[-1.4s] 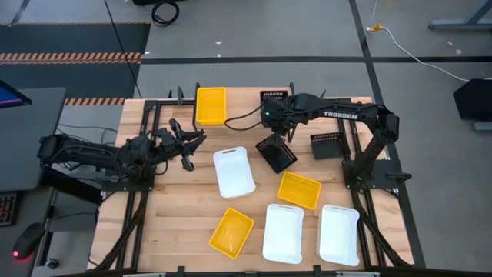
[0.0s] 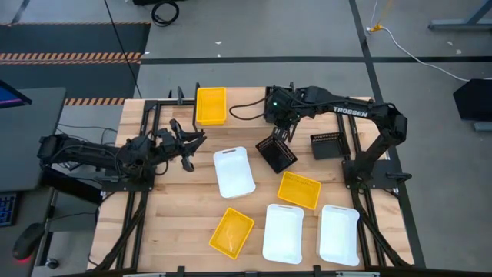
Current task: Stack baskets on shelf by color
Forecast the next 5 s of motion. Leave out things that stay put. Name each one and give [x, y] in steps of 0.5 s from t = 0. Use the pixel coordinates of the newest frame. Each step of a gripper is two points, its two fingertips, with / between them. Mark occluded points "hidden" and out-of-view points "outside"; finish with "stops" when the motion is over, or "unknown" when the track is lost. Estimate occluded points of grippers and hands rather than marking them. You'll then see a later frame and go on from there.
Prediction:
white plastic basket: [234, 172] [234, 172] [234, 172] [234, 172] [234, 172] [234, 173] [232, 168] [231, 138] [232, 112] [244, 98] [244, 102]
robot's left gripper: [205, 133]/[207, 136] [206, 133]/[207, 136] [206, 133]/[207, 137] [209, 141]/[210, 145] [209, 141]/[210, 145] [209, 144]/[210, 148] stops
robot's right gripper: [277, 124]/[280, 119] [270, 134]/[272, 126] [250, 183]/[250, 174] [247, 197]/[247, 189] [248, 197]/[248, 190] [248, 195]/[248, 195] [245, 197]/[245, 197] [243, 174]/[243, 174] [244, 134]/[244, 134] [250, 121]/[250, 121] [251, 125]/[251, 125]

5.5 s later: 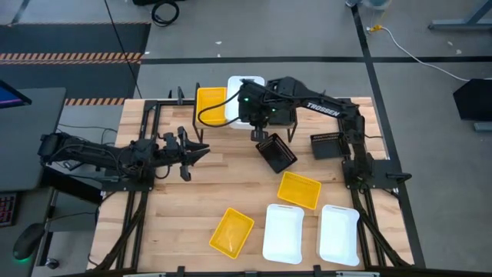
robot's right gripper: [252, 124]/[252, 124] [252, 125]/[252, 125] [254, 121]/[254, 120] [254, 121]/[254, 118] [254, 132]/[254, 127] [270, 163]/[269, 158] [282, 172]/[282, 168] [281, 176]/[280, 172] [276, 176]/[276, 172] [282, 176]/[281, 170] [283, 175]/[282, 166]

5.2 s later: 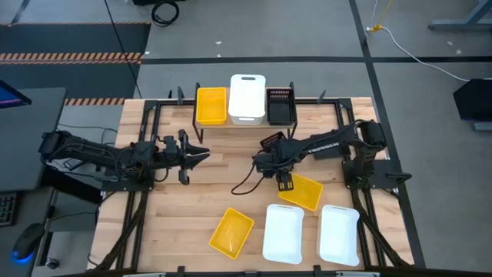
black slotted basket: [278, 151] [281, 152] [274, 159] [263, 132] [272, 102] [279, 98] [280, 100] stops
robot's right gripper: [282, 176]/[281, 167] [280, 173]/[280, 172] [266, 182]/[266, 181] [259, 156]/[259, 155] [268, 117]/[268, 117] [274, 113]/[274, 113] [275, 114]/[275, 113] [276, 120]/[276, 116] [274, 118]/[275, 113] [273, 131]/[274, 125] [280, 171]/[282, 166]

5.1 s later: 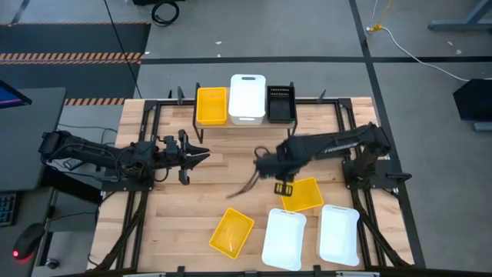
yellow plastic basket: [301, 195] [301, 195] [301, 195] [298, 193] [290, 189] [270, 180] [247, 166] [239, 167] stops
robot's left gripper: [210, 150]/[210, 154] [210, 150]/[210, 154] [210, 150]/[210, 154] [210, 150]/[210, 154] [210, 150]/[210, 154] [210, 150]/[210, 154] [210, 150]/[210, 154] [210, 151]/[210, 155] [211, 154]/[212, 158] [223, 168]/[223, 174] [233, 183]/[232, 188]
robot's right gripper: [284, 176]/[285, 170] [291, 190]/[292, 185] [282, 193]/[284, 189] [282, 199]/[285, 195] [277, 202]/[280, 198] [258, 196]/[258, 195] [237, 180]/[237, 180] [234, 183]/[234, 181] [237, 186]/[237, 178] [255, 171]/[256, 161] [268, 175]/[268, 165]

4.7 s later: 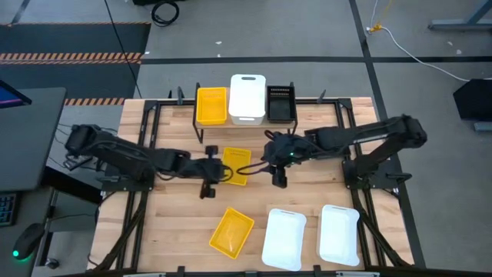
yellow plastic basket: [234, 166] [235, 166] [236, 166] [235, 166] [229, 162] [218, 143] [214, 111] [211, 96] [211, 101] stops
robot's left gripper: [228, 171]/[228, 176] [235, 180]/[233, 188] [235, 177]/[233, 189] [234, 182]/[233, 186] [229, 180]/[229, 180] [219, 163]/[219, 164] [216, 124]/[216, 125] [214, 108]/[214, 109] [212, 113]/[212, 113] stops
robot's right gripper: [261, 170]/[261, 161] [273, 177]/[272, 167] [279, 176]/[278, 166] [284, 177]/[284, 168] [281, 173]/[282, 164] [281, 174]/[282, 165] [280, 176]/[280, 167] [275, 178]/[275, 168] stops

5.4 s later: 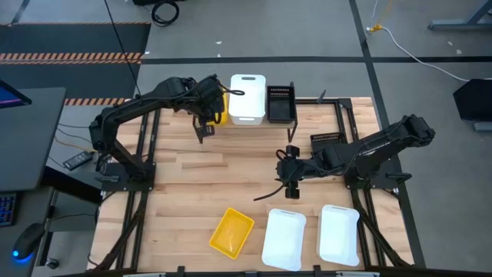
black slotted basket: [329, 145] [329, 145] [329, 145] [329, 145] [329, 145] [329, 145] [329, 145] [329, 145] [328, 145] [327, 146] [322, 152]
robot's left gripper: [213, 115]/[214, 117] [212, 113]/[213, 120] [203, 120]/[203, 127] [207, 114]/[208, 121] [199, 119]/[200, 125] [203, 120]/[204, 126] [213, 149]/[213, 156] [230, 177]/[229, 183] [241, 178]/[241, 185] stops
robot's right gripper: [276, 180]/[276, 170] [276, 180]/[276, 170] [276, 179]/[276, 170] [275, 179]/[276, 169] [276, 179]/[276, 170] [274, 179]/[274, 170] [293, 176]/[296, 167] [310, 164]/[316, 157] [311, 159]/[318, 154] [311, 154]/[318, 150] [307, 176]/[313, 171]

